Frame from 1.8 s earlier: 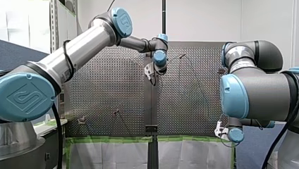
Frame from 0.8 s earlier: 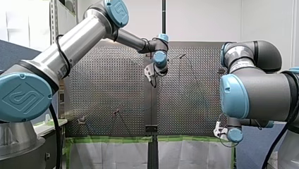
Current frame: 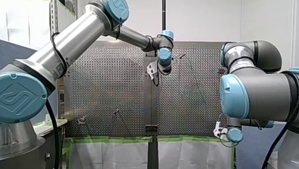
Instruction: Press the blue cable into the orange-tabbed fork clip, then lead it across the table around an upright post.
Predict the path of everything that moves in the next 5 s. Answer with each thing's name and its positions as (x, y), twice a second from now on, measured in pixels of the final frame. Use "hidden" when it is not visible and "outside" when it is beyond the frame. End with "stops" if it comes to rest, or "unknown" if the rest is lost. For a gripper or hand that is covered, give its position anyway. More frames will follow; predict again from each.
robot's left gripper: (167, 69) (169, 64) (173, 56) (176, 48) (177, 48) (174, 49) (172, 49) (170, 49) (170, 49) (167, 40) (167, 30)

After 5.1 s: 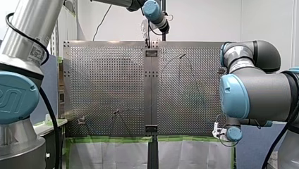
robot's left gripper: (166, 28) (161, 18) (159, 16) (165, 41) (164, 56) (160, 64) (156, 70) (150, 82) (146, 90) (142, 95) (142, 95)

